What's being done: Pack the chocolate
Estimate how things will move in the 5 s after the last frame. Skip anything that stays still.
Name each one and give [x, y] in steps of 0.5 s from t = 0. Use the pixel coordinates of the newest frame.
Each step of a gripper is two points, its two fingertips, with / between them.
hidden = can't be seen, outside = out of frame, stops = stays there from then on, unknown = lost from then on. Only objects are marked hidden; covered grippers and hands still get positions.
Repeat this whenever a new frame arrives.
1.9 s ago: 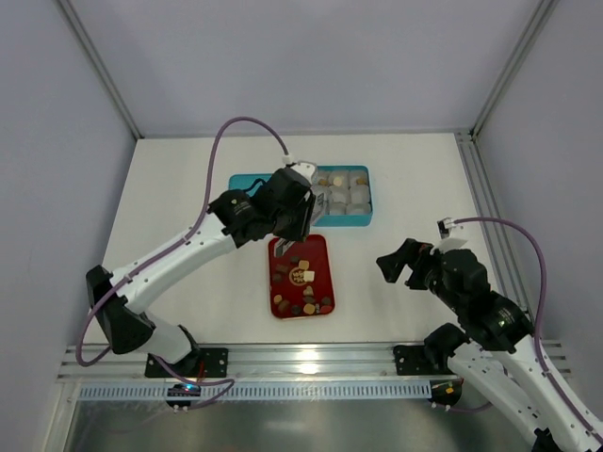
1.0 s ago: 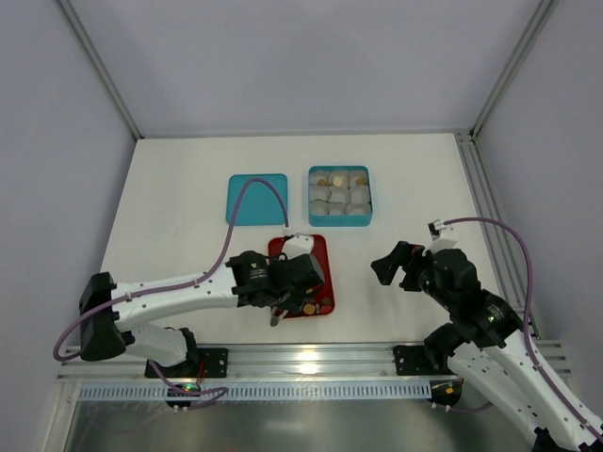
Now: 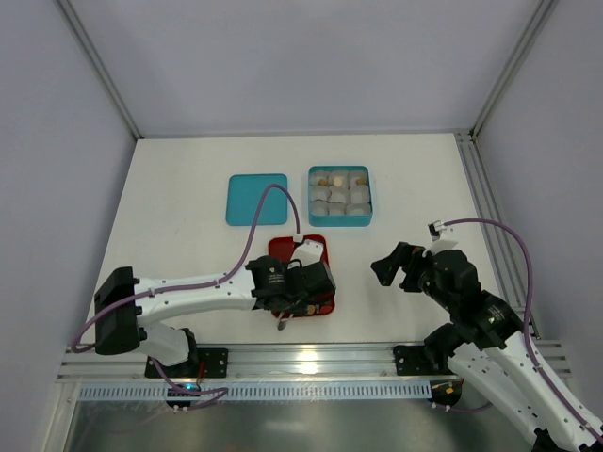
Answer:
metal tongs: [297, 299] [299, 289] [304, 253] [312, 211] [313, 204] [313, 202] [315, 192] [294, 212] [276, 258] [273, 274] [275, 276]
robot's left gripper: [291, 300]/[301, 303] [294, 290]/[302, 293] [298, 231]/[307, 232] [310, 204]/[318, 206] [308, 208]/[316, 210] [306, 207]/[318, 212] [312, 196]/[325, 200] [274, 223]/[289, 226] [258, 270]/[273, 274] [264, 276]/[278, 280] [266, 277]/[281, 281]

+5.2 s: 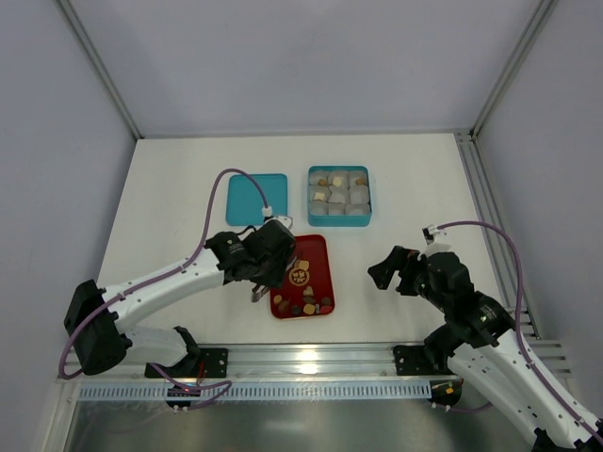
metal tongs: [275, 277] [276, 280] [276, 281] [278, 273] [282, 262] [285, 253] [302, 235] [317, 219] [328, 207] [311, 213] [278, 238]
small dark chocolate: [295, 260] hidden hidden hidden hidden hidden hidden hidden hidden hidden [339, 200]
robot's left gripper: [267, 277]/[280, 281] [269, 279]/[281, 283] [269, 280]/[280, 284] [271, 278]/[280, 281] [278, 262]/[286, 264] [280, 257]/[288, 259] [305, 226]/[314, 228] [322, 210]/[329, 212] [321, 210]/[333, 213] [317, 206]/[331, 210] [269, 238]/[284, 244]

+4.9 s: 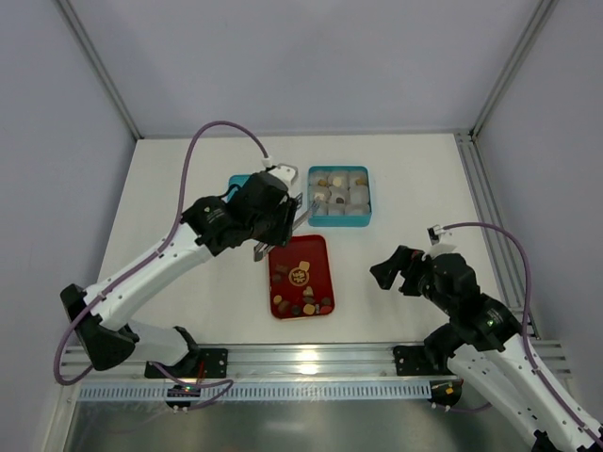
metal tongs: [285, 228] [261, 271] [256, 284] [257, 286] [258, 287] [260, 287] [263, 283] [266, 278] [296, 246] [330, 213] [345, 206]
brown square chocolate: [277, 278] [277, 278] [277, 278] [277, 278] hidden hidden hidden [288, 266] hidden hidden hidden
robot's left gripper: [276, 230]/[290, 235] [251, 274]/[265, 281] [246, 283]/[259, 290] [247, 286]/[260, 294] [250, 286]/[262, 295] [252, 288]/[263, 296] [254, 290]/[261, 296] [260, 283]/[267, 287] [283, 255]/[290, 259] [331, 208]/[338, 211] [343, 211]/[349, 213]
robot's right gripper: [372, 268]/[400, 271] [368, 270]/[395, 273] [367, 273]/[394, 277] [367, 274]/[394, 278] [367, 275]/[395, 278] [367, 275]/[395, 279] [367, 275]/[394, 279] [368, 275]/[395, 279] [371, 270]/[399, 274] [384, 260]/[412, 265] [387, 263]/[416, 268]

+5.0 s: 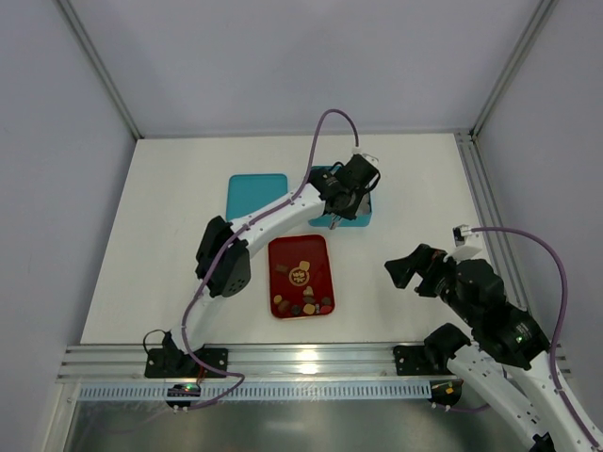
metal tongs: [345, 206] [346, 207] [346, 206] [334, 196] [286, 238] [263, 276] [254, 301] [253, 310] stops
robot's left gripper: [343, 210]/[349, 213] [344, 209]/[352, 212] [342, 207]/[352, 212] [329, 192]/[341, 197] [277, 238]/[290, 243] [256, 275]/[269, 281] [246, 301]/[258, 310] [247, 309]/[259, 317] stops
robot's right gripper: [387, 262]/[416, 267] [388, 264]/[416, 269] [388, 264]/[416, 269] [384, 266]/[412, 271] [376, 267]/[404, 271] [374, 269]/[402, 273] [371, 270]/[398, 274] stops

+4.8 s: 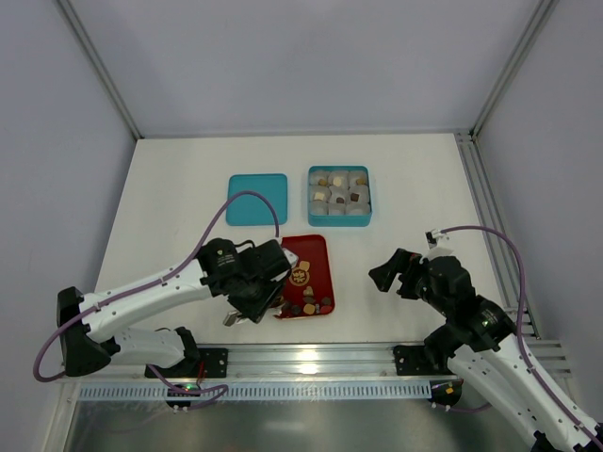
metal tongs: [255, 312] [257, 312] [257, 304] [265, 283] [295, 237] [331, 208] [341, 209] stops
brown oval chocolate: [284, 305] [284, 305] [282, 296] [291, 267] [319, 221] [352, 199] [361, 203] [361, 206] stops
robot's left gripper: [250, 312]/[260, 319] [251, 312]/[261, 320] [254, 309]/[261, 314] [260, 286]/[266, 290] [291, 236]/[297, 240] [332, 207]/[338, 210] [338, 215]/[344, 218] [336, 214]/[342, 217] stops

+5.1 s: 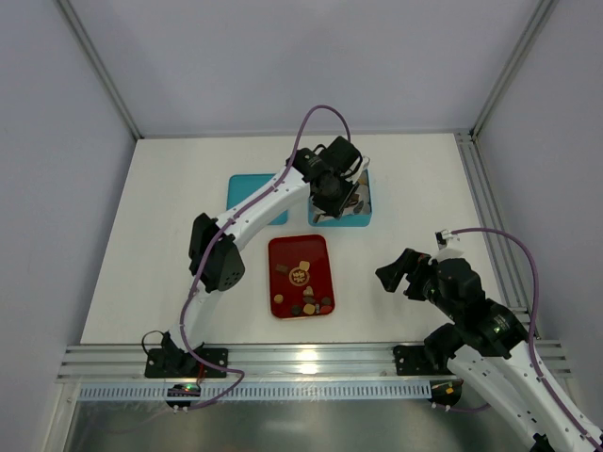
metal tongs: [339, 210] [339, 209] [337, 208] [333, 201] [286, 189] [207, 190] [179, 194] [182, 209] [185, 220] stops
robot's left gripper: [332, 214]/[339, 218] [331, 214]/[339, 219] [329, 212]/[338, 217] [327, 206]/[336, 211] [293, 197]/[303, 200] [191, 201]/[203, 197] [176, 209]/[187, 203] [180, 216]/[192, 209] [179, 231]/[197, 222] [174, 240]/[199, 227] [162, 218]/[187, 204]

